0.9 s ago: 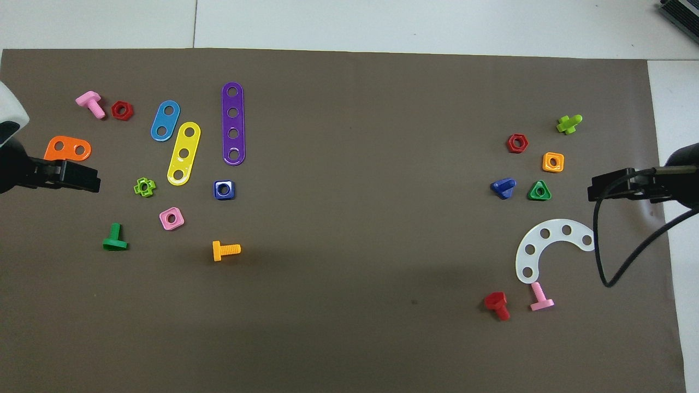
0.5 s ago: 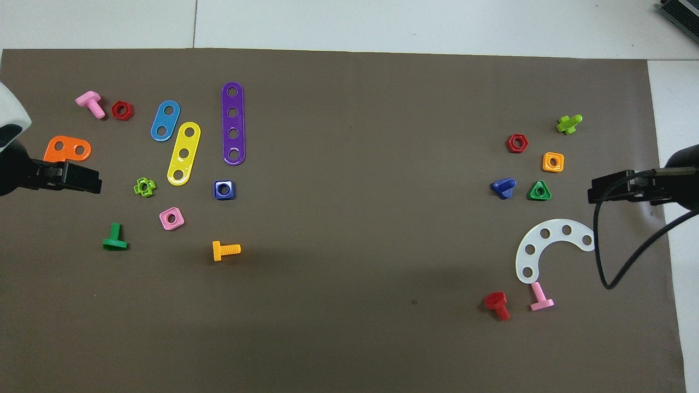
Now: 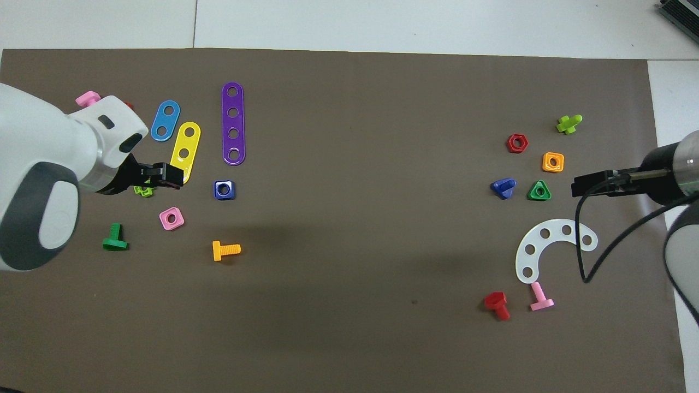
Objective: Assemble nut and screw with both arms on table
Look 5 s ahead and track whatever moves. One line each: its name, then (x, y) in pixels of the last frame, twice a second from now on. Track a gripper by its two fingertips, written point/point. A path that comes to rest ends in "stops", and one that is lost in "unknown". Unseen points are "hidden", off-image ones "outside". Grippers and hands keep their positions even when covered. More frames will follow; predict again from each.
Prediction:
blue square nut: (224, 190) (224, 190) (224, 190) (223, 191) (221, 191) (218, 187) (205, 176) (192, 166) (190, 159) (197, 158) (208, 157)
blue triangle-head screw: (503, 188) (503, 188) (503, 188) (503, 188) (503, 187) (465, 168) (393, 167) hidden hidden hidden (318, 194)
robot's left gripper: (174, 181)/(124, 182) (210, 172)/(171, 176) (235, 172)/(202, 176) (232, 180)/(206, 183) (231, 182)/(209, 185) (228, 182)/(210, 184) (216, 167)/(196, 170) (195, 153)/(174, 156) (199, 150)/(178, 154) (205, 149)/(184, 153) (212, 148)/(191, 153)
robot's right gripper: (632, 188)/(577, 190) (549, 178)/(509, 189) (525, 175)/(493, 185) (513, 177)/(493, 183) (506, 178)/(499, 180) (485, 152)/(478, 153) (390, 153)/(383, 154) (335, 168)/(327, 168) (320, 173)/(313, 174) (323, 178)/(315, 178) (354, 157)/(316, 156)

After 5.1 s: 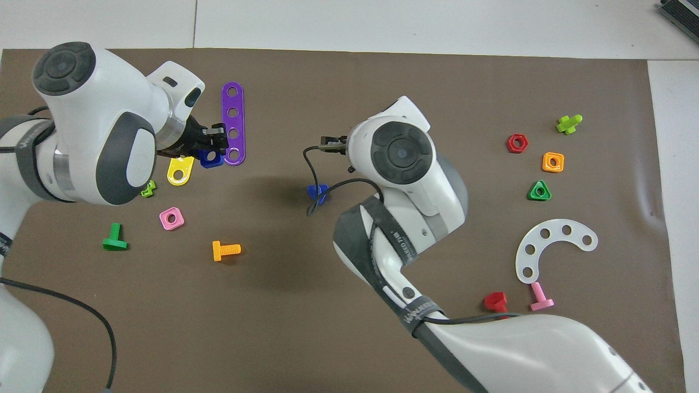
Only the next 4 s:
blue square nut: (211, 157) (283, 166) (306, 172) (312, 183) (314, 192) stops
robot's left gripper: (222, 148)/(201, 152) (295, 157)/(276, 162) (313, 162)/(295, 168) (320, 172)/(302, 178) (323, 181)/(305, 186) (323, 185)/(305, 190) (330, 183)/(299, 192) (292, 148)/(252, 161) (171, 158)/(125, 163)
robot's right gripper: (381, 145)/(339, 143) (512, 122)/(461, 118) (628, 159)/(569, 156) (682, 185)/(618, 179) (672, 189)/(609, 183) stops

